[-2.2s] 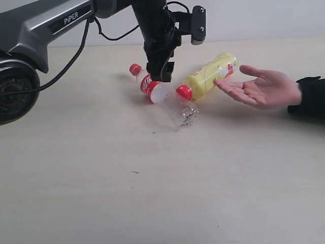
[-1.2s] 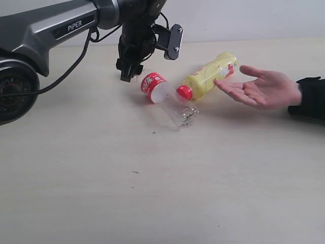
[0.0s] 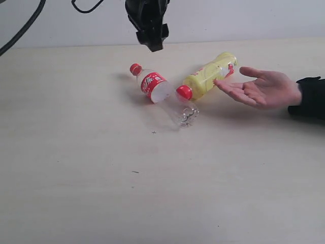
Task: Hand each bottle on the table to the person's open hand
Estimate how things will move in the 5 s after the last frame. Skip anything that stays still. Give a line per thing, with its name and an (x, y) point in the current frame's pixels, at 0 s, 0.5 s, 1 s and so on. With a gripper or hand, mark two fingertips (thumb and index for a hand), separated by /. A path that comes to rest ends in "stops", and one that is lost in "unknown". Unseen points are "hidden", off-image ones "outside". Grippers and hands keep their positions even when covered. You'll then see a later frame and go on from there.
robot's left gripper: (155, 22)/(162, 51) (142, 48)/(133, 74) (147, 56)/(139, 81) (157, 52)/(147, 77) (162, 35)/(148, 65) (177, 58)/(156, 84) (175, 61)/(152, 86) (170, 62)/(147, 86) (170, 70)/(148, 92) (169, 80)/(148, 101) (164, 84)/(149, 99)

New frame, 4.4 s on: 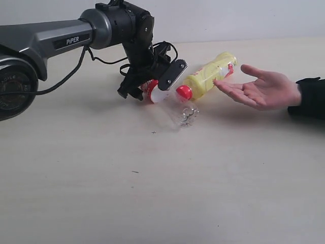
clear cola bottle with red label: (165, 96) (160, 97) (154, 92) (144, 59) (133, 2) (225, 14) (259, 15) (228, 39) (262, 13) (261, 39) (266, 56)
person's hand: (241, 67)/(214, 81) (241, 67)/(214, 82) (241, 67)/(215, 82) (241, 67)/(215, 82) (242, 67)/(215, 82) (242, 68)/(215, 83) (243, 69)/(216, 84) (242, 68)/(216, 86) stops
robot's left gripper: (169, 78)/(148, 100) (166, 83)/(150, 98) (156, 87)/(138, 100) (146, 48)/(132, 68) outside/(139, 17) (227, 26)/(255, 40) (258, 32)/(296, 40) (203, 70)/(236, 72) (276, 16)/(317, 12) (258, 53)/(297, 47) (257, 89)/(293, 86)

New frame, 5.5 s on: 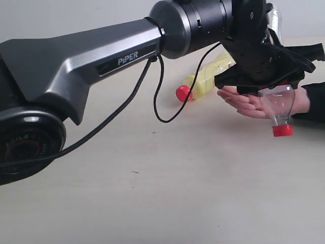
clear cola bottle with red label: (273, 71) (268, 92) (269, 95) (270, 94) (271, 85) (275, 69) hidden hidden hidden hidden hidden
person's hand: (246, 70)/(219, 88) (253, 77)/(222, 86) (256, 77)/(223, 83) (259, 76)/(221, 85) (272, 69)/(223, 87) (282, 52)/(247, 59) outside outside outside outside outside
robot's left gripper: (274, 98)/(311, 91) (266, 122)/(301, 117) (266, 119)/(307, 112) (265, 118)/(310, 111) (272, 97)/(320, 87) (299, 29)/(308, 27) (308, 21)/(308, 21) (261, 99)/(262, 100) (102, 188)/(103, 189) (57, 192)/(57, 192) outside

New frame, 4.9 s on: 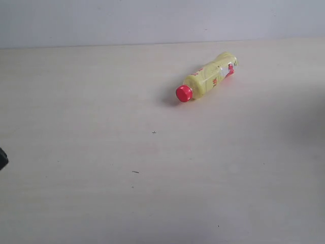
robot's left gripper: (0, 161)/(1, 161) (9, 184)/(9, 184) stops
robot's right gripper: outside outside outside outside outside outside outside outside outside outside (235, 30)/(253, 36)

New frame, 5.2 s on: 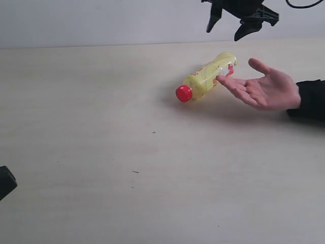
yellow bottle with red cap: (208, 77) (208, 77) (208, 77) (206, 76) (204, 75) (201, 69) (204, 52) (219, 35) (246, 26) (282, 45) (286, 84)
person's hand: (249, 60)/(217, 77) (249, 60)/(217, 77) (249, 61)/(218, 78) (248, 64)/(218, 79) (247, 67)/(217, 80) (246, 68)/(217, 80) (246, 67)/(217, 80) (246, 67)/(217, 79) (247, 66)/(217, 79) (249, 65)/(219, 80) (251, 70)/(220, 85)
robot's right gripper: (208, 34)/(234, 42) (193, 52)/(233, 61) (193, 56)/(227, 70) (193, 68)/(226, 81) (197, 68)/(218, 75) (197, 68)/(219, 75) (190, 40)/(214, 46) (204, 39)/(233, 36) (221, 24)/(254, 17) (264, 33)/(301, 25) (255, 74)/(288, 66)

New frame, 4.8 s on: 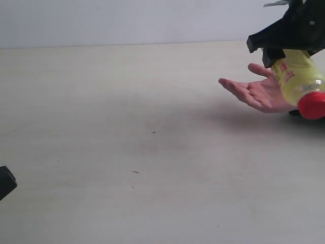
yellow bottle with red cap: (295, 73) (273, 101) (272, 105) (272, 105) (270, 102) (269, 99) (266, 96) (279, 79) hidden hidden hidden
person's hand: (249, 66)/(219, 80) (254, 75)/(220, 91) (258, 78)/(221, 91) (259, 79)/(221, 91) (260, 79)/(220, 90) (261, 78)/(220, 88) (264, 76)/(223, 82) (274, 58)/(239, 61) outside outside outside
robot's right gripper: (263, 65)/(298, 57) (247, 96)/(277, 87) (246, 102)/(275, 93) (247, 105)/(278, 95) (245, 107)/(281, 95) (245, 94)/(283, 83) (250, 69)/(290, 58) (284, 15)/outside outside outside outside

